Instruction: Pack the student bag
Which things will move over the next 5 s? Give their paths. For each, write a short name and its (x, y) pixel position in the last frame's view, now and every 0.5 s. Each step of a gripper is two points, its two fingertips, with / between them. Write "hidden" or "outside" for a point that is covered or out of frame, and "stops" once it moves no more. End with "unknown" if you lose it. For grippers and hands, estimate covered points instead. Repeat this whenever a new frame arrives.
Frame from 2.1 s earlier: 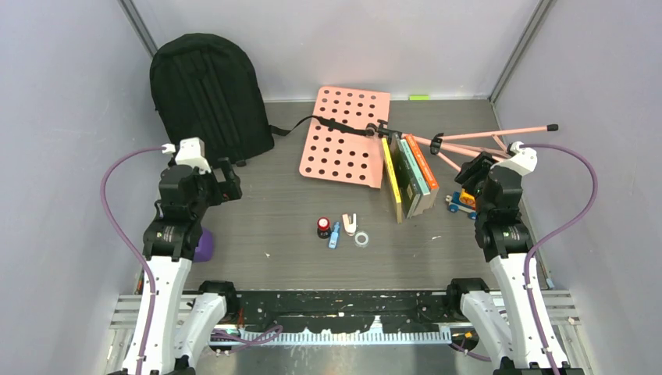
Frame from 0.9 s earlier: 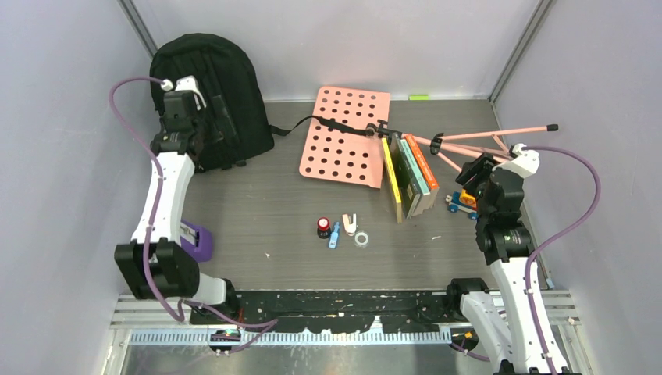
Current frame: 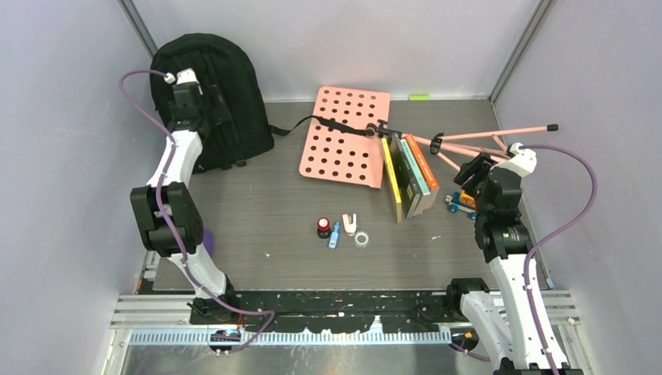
black backpack: (210, 102) (210, 102) (210, 102) (215, 104) (212, 102) (215, 103) (228, 118) (245, 137) (260, 153) (255, 154) (253, 154)
robot's left gripper: (198, 122)/(223, 112) (212, 112)/(213, 112) (200, 118)/(220, 111) (179, 67)/(202, 56) (193, 76)/(205, 69) (200, 76)/(201, 76) (197, 74)/(198, 74) (256, 75)/(256, 75) (278, 90)/(285, 91) (233, 118)/(269, 122) (183, 148)/(217, 137)
robot's right gripper: (465, 165)/(483, 176) (464, 165)/(483, 176) (464, 165)/(483, 175) (462, 165)/(482, 176) (461, 165)/(481, 176) (461, 165)/(481, 176) (461, 165)/(481, 176) (460, 165)/(481, 175) (456, 165)/(478, 176) (419, 169)/(443, 174) (346, 172)/(371, 163)

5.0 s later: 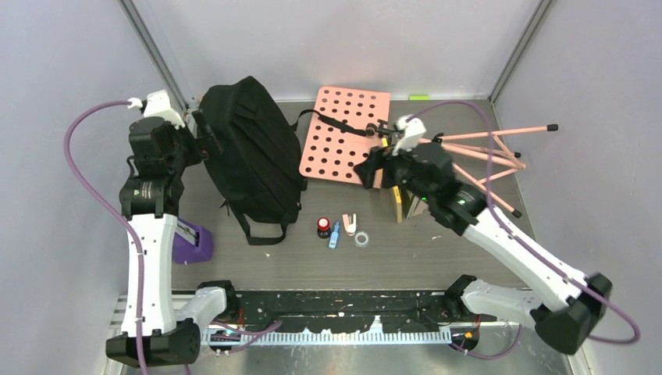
black backpack: (253, 154) (251, 154) (247, 156) (236, 164) (249, 168) (250, 170) (247, 172) (245, 173) (245, 173) (245, 172) (245, 164)
robot's left gripper: (184, 145)/(219, 135) (181, 146)/(214, 133) (205, 145)/(215, 139) (220, 145)/(221, 144) (269, 134)/(270, 134) (265, 131)/(267, 131) (255, 142)/(257, 142) (254, 145)/(256, 145) (253, 145)/(255, 145) (250, 144)/(264, 146) (230, 167)/(262, 174)
robot's right gripper: (354, 169)/(379, 161) (271, 197)/(293, 182) (253, 181)/(272, 167) (258, 169)/(259, 168) (287, 134)/(291, 131) (312, 156)/(332, 144) (292, 195)/(304, 179) (285, 212)/(293, 202) (279, 203)/(285, 195) (285, 199)/(285, 199) (282, 178)/(282, 178)

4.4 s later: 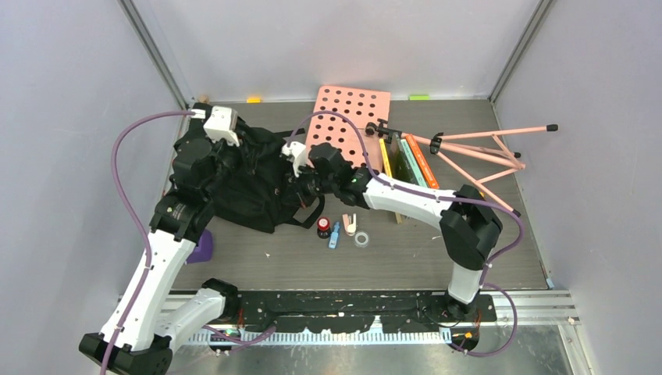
black backpack: (245, 173) (245, 165) (244, 157) (244, 153) (245, 154) (249, 154) (250, 154) (250, 159) (251, 170) stops
purple wedge-shaped box: (192, 242) (187, 240) (181, 237) (179, 236) (179, 236) (179, 236) (179, 236) (179, 236) (179, 236) (186, 240) (189, 241)
robot's left gripper: (252, 144)/(260, 145) (230, 161)/(264, 169) (255, 181)/(273, 183) (265, 172)/(280, 175) (269, 167)/(279, 169) (282, 167)/(285, 168) (289, 166)/(290, 166) (287, 171)/(289, 172) (265, 175)/(278, 175) (256, 172)/(271, 169) (252, 178)/(261, 178)
robot's right gripper: (284, 200)/(284, 200) (282, 178)/(282, 178) (283, 169)/(283, 169) (285, 164)/(285, 164) (285, 164)/(285, 164) (290, 163)/(290, 163) (280, 138)/(280, 138) (256, 139)/(256, 139) (268, 147)/(288, 131) (303, 150)/(330, 136) (297, 174)/(319, 157)

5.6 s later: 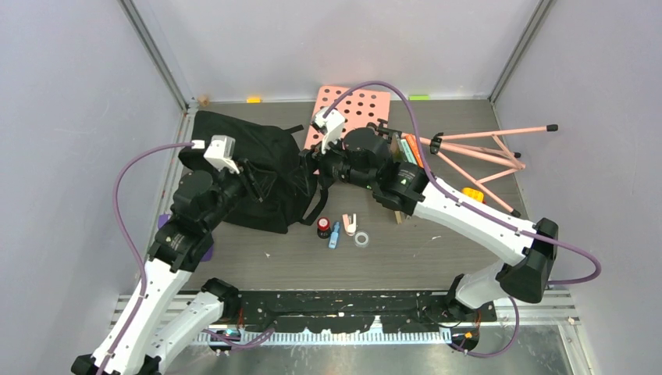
robot's left gripper: (268, 172)/(276, 172) (268, 170)/(271, 171) (272, 166)/(276, 167) (270, 164)/(270, 164) (244, 160)/(244, 160) (225, 166)/(225, 165) (209, 165)/(210, 165) (216, 172)/(217, 172) (224, 173)/(225, 173) stops
robot's right gripper: (288, 177)/(307, 162) (285, 183)/(302, 169) (281, 181)/(296, 169) (289, 169)/(289, 169) (293, 165)/(293, 165) (299, 168)/(299, 168) (306, 164)/(306, 164) (296, 179)/(314, 160) (258, 195)/(271, 163) (258, 186)/(266, 156) (249, 189)/(253, 163)

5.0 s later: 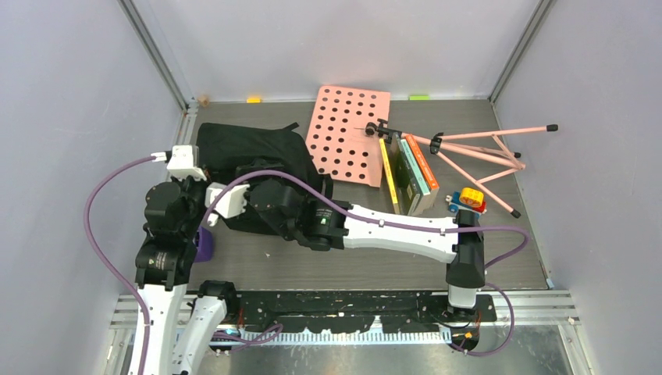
black backpack: (255, 178) (255, 178) (257, 179) (259, 180) (262, 181) (264, 181) (264, 181) (267, 178) stops
robot's left gripper: (223, 172)/(224, 172) (222, 173)/(223, 173) (217, 172)/(217, 172) (197, 170)/(198, 169) (195, 183)/(196, 182) (198, 197)/(199, 197) (193, 206)/(201, 199) (206, 179)/(226, 174) (230, 172)/(245, 174) (226, 177)/(240, 177) (214, 175)/(230, 175)
robot's right gripper: (250, 187)/(255, 160) (249, 190)/(254, 158) (260, 158)/(261, 156) (270, 149)/(270, 149) (279, 138)/(280, 138) (279, 132)/(279, 132) stops

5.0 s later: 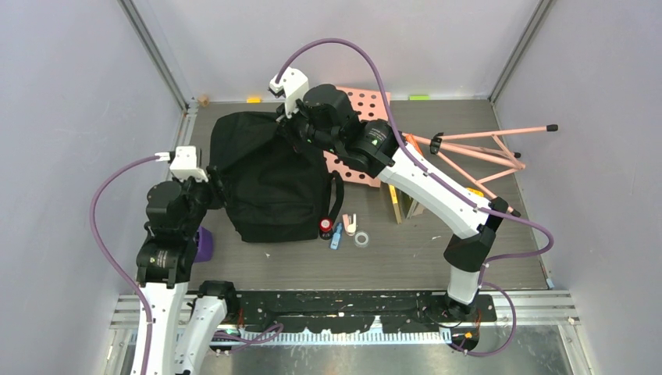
black backpack: (271, 176) (271, 176) (268, 178) (269, 183) (272, 179) (266, 175) (267, 175) (268, 176) (265, 185) (265, 191) (266, 193)
small black bottle with red cap: (326, 228) (326, 228) (326, 228) (335, 224) (339, 221) (332, 220) stops
robot's left gripper: (214, 176)/(231, 175) (215, 173)/(232, 173) (209, 179)/(210, 179) (220, 194)/(221, 194) (229, 191)/(249, 200) (232, 121)/(259, 134) (247, 113)/(272, 132) (253, 120)/(254, 121) (241, 133)/(242, 134) (236, 139)/(238, 139) (242, 147)/(243, 148)
robot's right gripper: (282, 128)/(282, 128) (281, 129)/(282, 128) (278, 128)/(279, 127) (277, 116)/(277, 116) (280, 109)/(281, 109) (275, 118)/(276, 118) (275, 119)/(275, 119) (275, 120)/(275, 119) (250, 119)/(251, 117) (280, 134)/(302, 127) (277, 173)/(296, 176)

